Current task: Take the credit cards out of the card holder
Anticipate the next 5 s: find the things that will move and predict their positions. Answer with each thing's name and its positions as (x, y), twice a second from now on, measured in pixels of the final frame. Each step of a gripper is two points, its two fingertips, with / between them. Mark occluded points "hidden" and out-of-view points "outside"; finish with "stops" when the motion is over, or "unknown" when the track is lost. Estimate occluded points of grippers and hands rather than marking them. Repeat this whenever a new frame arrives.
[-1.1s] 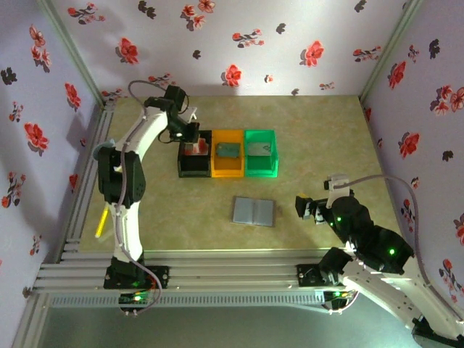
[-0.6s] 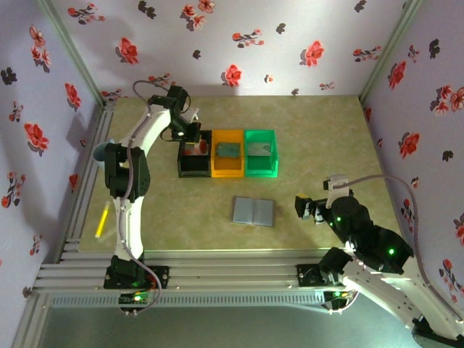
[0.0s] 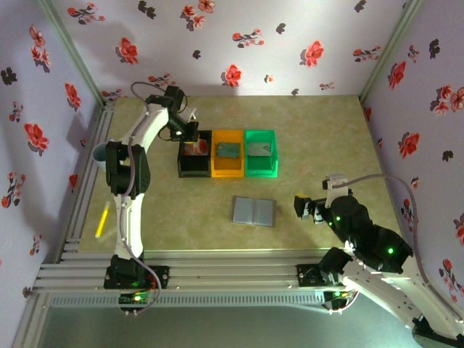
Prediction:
robot's left gripper: (196, 142)/(196, 142) (195, 141)/(195, 141) (195, 141)/(195, 141) (195, 140)/(195, 140) (193, 140)/(194, 139) (193, 140)/(195, 139) (191, 136)/(193, 135) (189, 133)/(192, 133) (183, 121)/(195, 119) (166, 111)/(190, 108) (147, 120)/(175, 118)

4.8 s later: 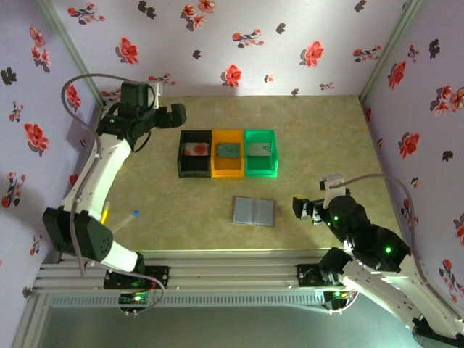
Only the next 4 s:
robot's left gripper: (155, 114)/(181, 112) (136, 138)/(165, 135) (132, 169)/(160, 165) (129, 173)/(157, 169) (130, 176)/(158, 173) (117, 179)/(144, 171) (113, 177)/(138, 168) (121, 168)/(146, 162) (121, 164)/(146, 159)
robot's right gripper: (298, 195)/(327, 189) (302, 192)/(331, 188) (304, 182)/(335, 179) (314, 168)/(343, 171) (322, 165)/(348, 172) (320, 160)/(344, 167) stops

